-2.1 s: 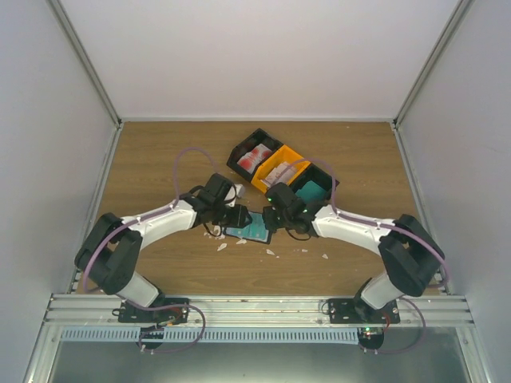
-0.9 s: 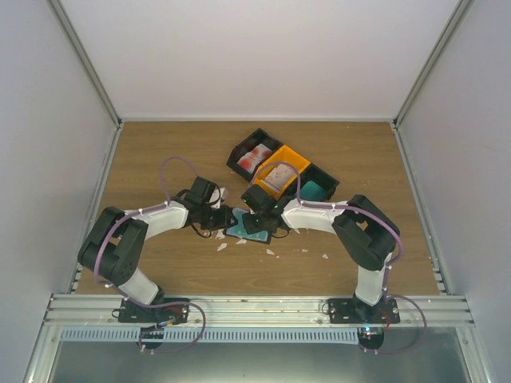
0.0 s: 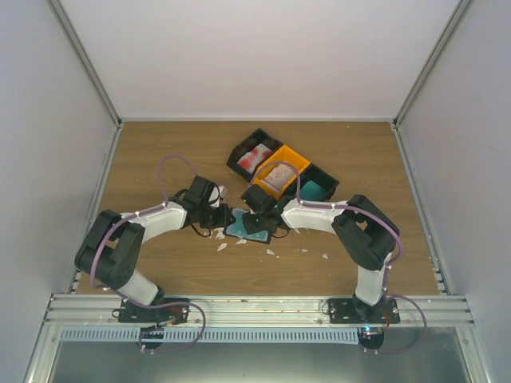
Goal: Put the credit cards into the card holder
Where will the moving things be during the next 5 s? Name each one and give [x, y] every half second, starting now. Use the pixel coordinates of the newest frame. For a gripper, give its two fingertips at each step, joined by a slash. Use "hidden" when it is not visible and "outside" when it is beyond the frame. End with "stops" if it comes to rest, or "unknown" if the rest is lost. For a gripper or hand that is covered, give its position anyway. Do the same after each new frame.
teal credit card: [311, 192] [311, 192] [311, 192] [311, 192] [311, 192] hidden [307, 200] stops
robot's left gripper: [230, 221]/[235, 220] [233, 225]/[239, 224] [238, 226]/[245, 225] [248, 230]/[258, 230] [250, 228]/[263, 228] [233, 204]/[250, 204] [222, 199]/[245, 198] [220, 204]/[242, 204] [220, 205]/[242, 206] stops
robot's right gripper: [249, 224]/[250, 224] [249, 224]/[250, 224] [250, 218]/[256, 216] [265, 206]/[273, 205] [277, 203]/[286, 202] [289, 186]/[304, 184] [289, 190]/[310, 182] [291, 198]/[310, 190] [287, 205]/[304, 196] [282, 210]/[296, 202] [283, 208]/[293, 203]

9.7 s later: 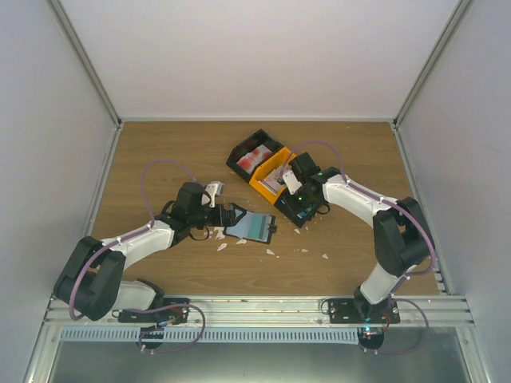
teal credit card: [303, 204] [303, 204] [303, 205] [303, 205] [300, 206] [289, 205] [287, 211] [299, 219] [276, 219] [265, 223] [263, 224]
robot's left gripper: [225, 211]/[245, 212] [225, 211]/[245, 212] [225, 212]/[245, 212] [225, 212]/[245, 212] [225, 212]/[245, 212] [221, 213]/[242, 212] [220, 222]/[235, 220] [221, 224]/[233, 222] [229, 227]/[233, 226] [231, 230]/[234, 229] [231, 230]/[234, 230]
robot's right gripper: [289, 207]/[290, 206] [285, 213]/[294, 207] [285, 211]/[291, 208] [285, 209]/[290, 206] [288, 206]/[289, 206] [293, 186]/[293, 185] [283, 218]/[284, 218] [297, 212]/[298, 212] [278, 212]/[278, 212] [266, 219]/[266, 219] [267, 220]/[267, 220]

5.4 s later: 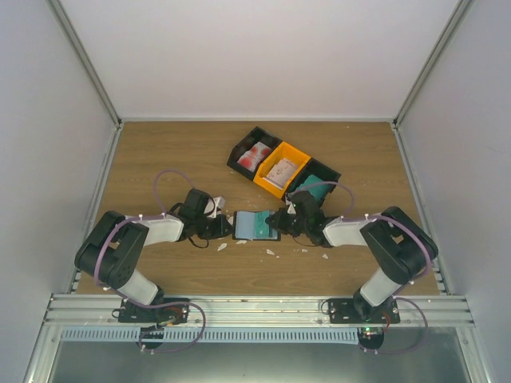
teal credit card: [263, 223] [260, 223] [259, 226] [256, 225] stops
robot's left gripper: [232, 231]/[234, 230] [232, 231]/[234, 231] [229, 225]/[230, 225] [230, 229]/[233, 229] [232, 230]/[233, 229] [232, 229]/[234, 229] [231, 227]/[233, 227] [233, 222]/[238, 222] [233, 221]/[241, 219] [225, 205]/[239, 201] [223, 203]/[236, 198]
robot's right gripper: [267, 221]/[267, 221] [262, 221]/[262, 221] [264, 225]/[264, 225] [258, 222]/[258, 222] [255, 221]/[255, 221] [249, 220]/[253, 222] [250, 219]/[260, 220] [253, 217]/[261, 216] [258, 211]/[269, 209] [259, 171]/[272, 163] [263, 191]/[274, 180]

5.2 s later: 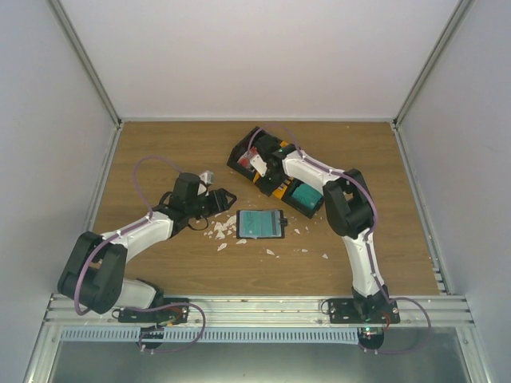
pale pink patterned credit card: hidden hidden hidden hidden hidden hidden [279, 177] [278, 178] [277, 179] [276, 179] [262, 188]
robot's right gripper: [263, 192]/[273, 181] [265, 191]/[274, 181] [266, 186]/[277, 176] [263, 191]/[272, 182] [263, 189]/[270, 182] [264, 188]/[269, 183] [263, 186]/[267, 182] [265, 185]/[267, 183] [265, 183]/[266, 182] [267, 173]/[268, 173] [263, 168]/[263, 168]

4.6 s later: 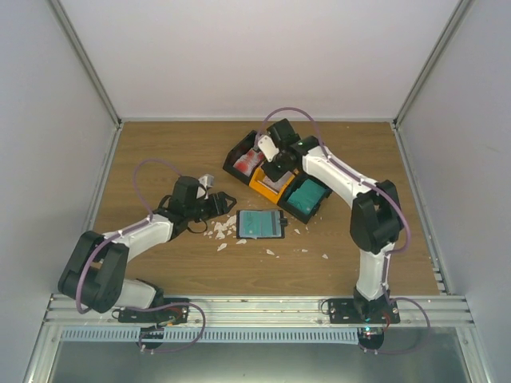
pale pink patterned credit card: [276, 179] [258, 191] [245, 196] [241, 198] [242, 211] [250, 219] [255, 221] [257, 222] [257, 223] [259, 224] [264, 223]
robot's left gripper: [221, 205]/[235, 200] [223, 198]/[237, 197] [228, 202]/[235, 203] [234, 204]/[235, 204] [235, 213]/[235, 213] [246, 224]/[247, 224] [251, 227]/[252, 227] [254, 225]/[254, 225] [253, 226]/[254, 226] [254, 228]/[254, 227] [259, 227]/[259, 227]
robot's right gripper: [268, 169]/[269, 169] [259, 175]/[259, 175] [249, 191]/[249, 191] [245, 194]/[245, 194] [260, 202]/[268, 201] [278, 220]/[288, 219] [280, 212]/[293, 211] [275, 223]/[289, 221] stops

